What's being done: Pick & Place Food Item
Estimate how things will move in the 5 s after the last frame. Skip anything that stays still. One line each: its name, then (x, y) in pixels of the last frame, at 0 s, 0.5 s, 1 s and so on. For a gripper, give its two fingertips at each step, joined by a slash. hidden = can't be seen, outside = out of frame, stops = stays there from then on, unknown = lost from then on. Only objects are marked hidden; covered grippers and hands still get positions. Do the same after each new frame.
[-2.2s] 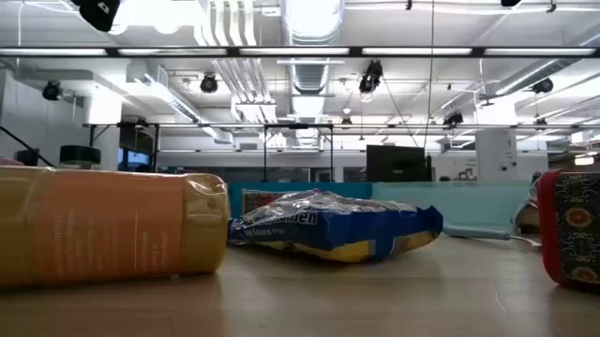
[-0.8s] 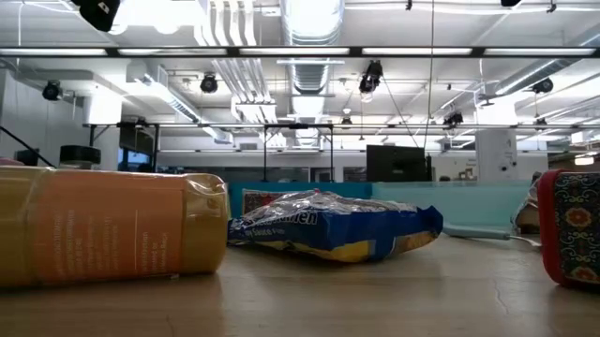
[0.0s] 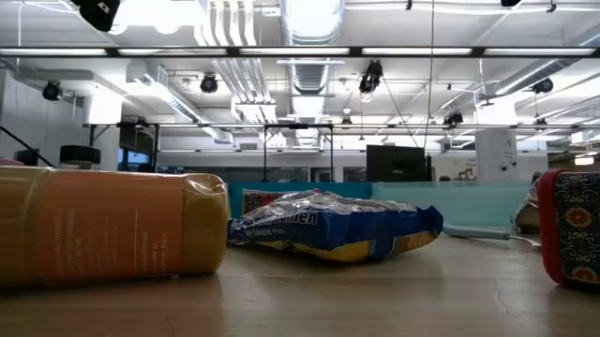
robot's left gripper: outside outside outside (159, 5)/outside (115, 57)/(115, 52) (94, 94)/(86, 90) (97, 117)/(72, 106) (91, 141)/(66, 132) (97, 144)/(72, 138) (92, 149)/(68, 147) (94, 155)/(73, 150)
robot's right gripper: outside outside outside outside outside outside/(457, 4) outside/(457, 13) stops

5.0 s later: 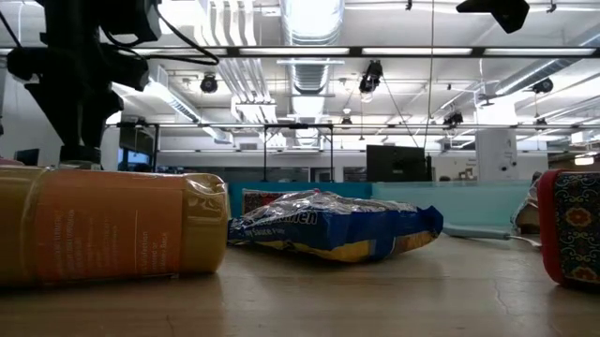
spice jar with black lid: (80, 190) (81, 188) (82, 186) (82, 183) (109, 154) (130, 136) (138, 151) (131, 173) (125, 184) (126, 189) (127, 190)
robot's left gripper: (94, 155)/(73, 150) (86, 159)/(69, 155) (82, 158)/(72, 155) (87, 151)/(79, 146) (107, 126)/(103, 120) (128, 110)/(138, 107) (127, 133)/(140, 132) (122, 152)/(136, 153) (117, 160)/(132, 161) (114, 166)/(129, 167) (108, 166)/(133, 168)
robot's right gripper: outside/(456, 10) outside/(456, 10) outside/(456, 10) outside/(455, 10) outside/(455, 10) outside/(456, 8) outside/(455, 9) outside/(448, 3) stops

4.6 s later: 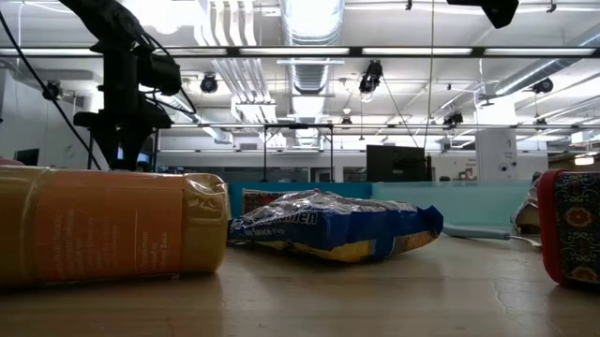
robot's left gripper: (113, 166)/(129, 167) (107, 166)/(133, 168) (132, 136)/(156, 132) (192, 99)/(213, 78) (202, 109)/(221, 87) stops
robot's right gripper: outside/(446, 0) outside/(446, 0) outside/(444, 7) (451, 7)/(450, 24) (499, 48)/(516, 60) (530, 90)/(544, 98) outside outside outside outside outside

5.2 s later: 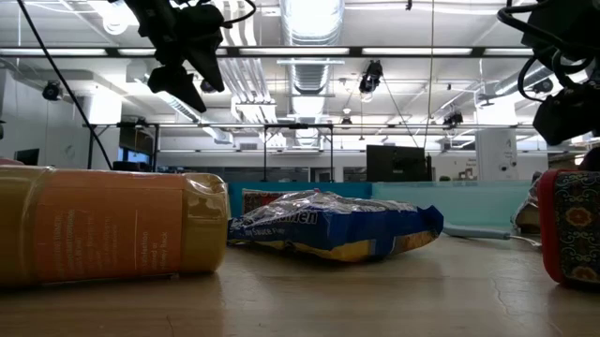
light blue ramen packet: hidden hidden hidden hidden hidden hidden (596, 142) (541, 119) (455, 152) (433, 208) (434, 208)
robot's right gripper: outside outside outside outside outside outside outside (555, 63)/(555, 63) (435, 60)/(435, 60) (406, 78)/(406, 78) (438, 102)/(434, 109)

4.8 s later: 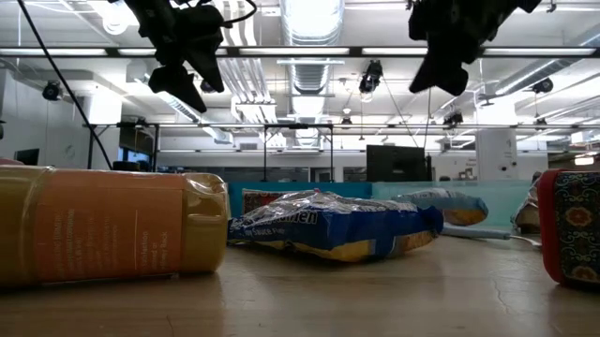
light blue ramen packet: (434, 208) (434, 208) (434, 208) (434, 208) (429, 208) (424, 207) (422, 187) (408, 113) (417, 139) (423, 171) (424, 195)
robot's left gripper: (204, 112)/(221, 92) (204, 112)/(221, 92) (204, 112)/(221, 92) (204, 112)/(220, 92) (203, 112)/(220, 92) (203, 112)/(220, 92) (203, 112)/(220, 92) (203, 112)/(220, 92) (204, 111)/(221, 92) (211, 108)/(229, 88) (214, 107)/(232, 85)
robot's right gripper: (413, 91)/(413, 92) (465, 147)/(457, 151) (453, 185)/(447, 182) (457, 197)/(447, 188) (462, 217)/(450, 203) (456, 226)/(449, 215) (455, 208)/(455, 208) (429, 117)/(429, 117) (433, 132)/(433, 132) (437, 177)/(437, 177) (436, 201)/(436, 201)

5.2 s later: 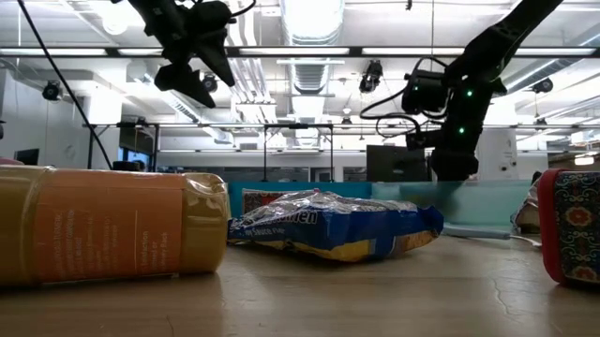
robot's right gripper: (439, 208)/(439, 208) (437, 203)/(437, 203) (438, 204)/(438, 204) (443, 190)/(445, 190) (489, 168)/(498, 172) (536, 168)/(551, 172) (562, 184)/(572, 186) outside/(597, 187) outside outside outside

